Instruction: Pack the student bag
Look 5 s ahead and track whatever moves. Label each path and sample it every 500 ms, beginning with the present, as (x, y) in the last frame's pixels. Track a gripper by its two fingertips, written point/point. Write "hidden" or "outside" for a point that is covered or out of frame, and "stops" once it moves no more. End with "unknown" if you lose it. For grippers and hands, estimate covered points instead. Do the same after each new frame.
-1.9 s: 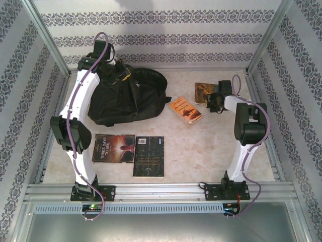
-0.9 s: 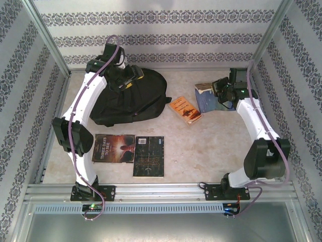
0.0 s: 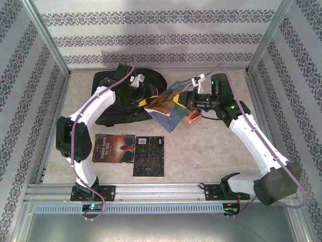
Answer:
teal geography book with desert cover: (170, 102) (170, 100) (170, 97) (169, 93) (165, 86) (164, 83) (163, 89) (159, 88) (153, 70) (151, 57) (156, 62)
robot's left gripper: (148, 101)/(157, 96) (158, 100)/(161, 92) (157, 89)/(158, 88) (155, 83)/(155, 82) (155, 77)/(155, 75) (150, 75)/(150, 74) (155, 87)/(157, 82) (155, 86)/(156, 85) (143, 65)/(143, 64) (141, 55)/(141, 54) (143, 61)/(143, 59)
robot's right gripper: (175, 100)/(175, 100) (175, 103)/(175, 103) (180, 108)/(181, 109) (179, 99)/(185, 111) (171, 85)/(172, 99) (172, 82)/(172, 85) (172, 88)/(172, 89) (174, 90)/(177, 97) (178, 79)/(178, 93) (162, 68)/(159, 83) (169, 56)/(167, 64)

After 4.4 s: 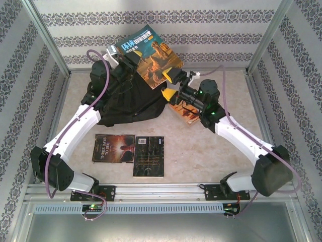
black backpack: (128, 97) (128, 97) (128, 97) (128, 97) (128, 97) (128, 97) (128, 97) (127, 96) (127, 98) (131, 104) (132, 105)
teal geography book with desert cover: (149, 56) (155, 61) (161, 65) (167, 70) (177, 89) (188, 109) (199, 128) (199, 121) (198, 115) (199, 110) (198, 112)
robot's left gripper: (140, 55)/(140, 54) (143, 60)/(143, 58) (142, 61)/(142, 60) (145, 73)/(150, 65) (144, 83)/(157, 78) (151, 94)/(165, 93) (153, 95)/(165, 95) (157, 94)/(157, 94) (149, 90)/(149, 90) (159, 110)/(159, 110) (160, 111)/(160, 111)
robot's right gripper: (164, 73)/(162, 89) (168, 57)/(166, 65) (165, 60)/(164, 67) (180, 70)/(180, 72) (209, 104)/(210, 106) (210, 120)/(212, 122) (206, 124)/(208, 125) (204, 123)/(206, 124) (201, 106)/(203, 107) (206, 102)/(207, 104) (205, 107)/(207, 109)

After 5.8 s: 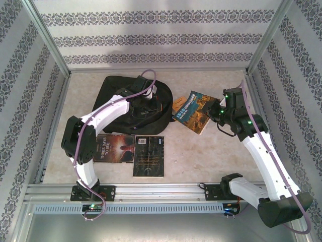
teal geography book with desert cover: (196, 112) (186, 99) (165, 93) (164, 99) (157, 99) (151, 100) (145, 100) (140, 102) (134, 104) stops
robot's left gripper: (160, 109)/(160, 109) (146, 91)/(146, 91) (142, 98)/(150, 96) (134, 91)/(144, 87) (144, 93)/(145, 93) (137, 86)/(137, 86) (139, 83)/(140, 82) (137, 79)/(138, 79) (141, 82)/(142, 82) (142, 83)/(143, 83) (141, 85)/(142, 85)
robot's right gripper: (204, 108)/(205, 109) (193, 95)/(195, 96) (171, 87)/(172, 88) (170, 93)/(171, 95) (171, 96)/(172, 97) (172, 101)/(173, 102) (152, 96)/(153, 98) (137, 89)/(147, 97) (162, 100)/(174, 105) (190, 115)/(200, 125) (185, 100)/(198, 105)

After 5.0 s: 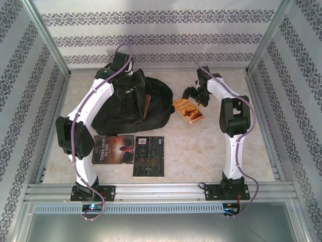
black backpack: (131, 105) (130, 105) (128, 105) (124, 105) stops
orange paperback book: (188, 110) (180, 115) (177, 116) (173, 116) (173, 116) (173, 116) (174, 116) (174, 116) (175, 115) (177, 115) (180, 110)
robot's left gripper: (141, 85)/(142, 85) (143, 88)/(144, 87) (145, 91)/(145, 90) (145, 91)/(145, 90) (158, 87)/(168, 85) (165, 114)/(177, 115) (160, 115)/(171, 114) (165, 115)/(173, 113) (169, 113)/(171, 113) (173, 112)/(175, 112) (176, 107)/(177, 107)
robot's right gripper: (185, 99)/(198, 104) (178, 112)/(189, 118) (178, 107)/(184, 117) (178, 108)/(185, 117) (190, 115)/(200, 121) (188, 117)/(198, 124) (181, 117)/(188, 124) (183, 115)/(184, 117) (183, 115)/(184, 116) (185, 113)/(192, 123) (183, 106)/(188, 120)

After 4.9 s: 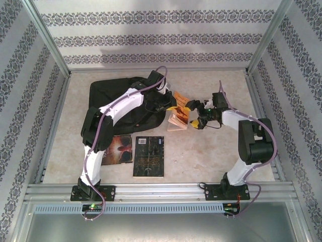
orange paperback book: (179, 111) (182, 107) (178, 105) (176, 101) (174, 101) (175, 103) (171, 87) (168, 76) (171, 80) (194, 101) (195, 121)
robot's left gripper: (175, 107)/(176, 107) (177, 103)/(178, 103) (164, 105)/(174, 101) (160, 103)/(168, 97) (167, 95)/(170, 90) (168, 92)/(168, 91) (160, 78)/(161, 76) (152, 67)/(153, 65) (152, 70)/(153, 68) (146, 81)/(156, 75) (151, 102)/(162, 101)
robot's right gripper: (184, 109)/(190, 122) (181, 99)/(182, 108) (175, 103)/(176, 105) (173, 98)/(173, 100) (172, 97)/(171, 99) (172, 102)/(172, 104) (181, 92)/(182, 103) (175, 78)/(174, 87) (171, 77)/(171, 79) (197, 99)/(198, 102) (199, 119)/(201, 121)

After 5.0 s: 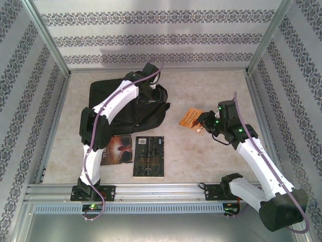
teal geography book with desert cover: hidden hidden hidden hidden (135, 108) (135, 110) (134, 110) (132, 110) (128, 106) (128, 105) hidden
orange paperback book: (195, 121) (194, 125) (194, 128) (189, 118) (166, 97) (156, 96) (155, 100) (153, 101) (133, 103) (127, 104) hidden
robot's left gripper: (151, 102)/(162, 101) (154, 100)/(164, 101) (155, 103)/(163, 103) (154, 93)/(154, 93) (136, 98)/(136, 98) (135, 93)/(144, 89) (136, 94)/(136, 94) (132, 84)/(133, 84) (134, 78)/(135, 78) (133, 78)/(133, 78) (145, 83)/(153, 79)
robot's right gripper: (199, 119)/(201, 121) (198, 123)/(200, 126) (197, 125)/(200, 128) (197, 115)/(199, 117) (168, 92)/(170, 93) (157, 91)/(159, 93) (158, 95)/(160, 98) (161, 99)/(163, 101) (126, 97)/(134, 104) (151, 86)/(162, 91) (164, 132)/(175, 136)

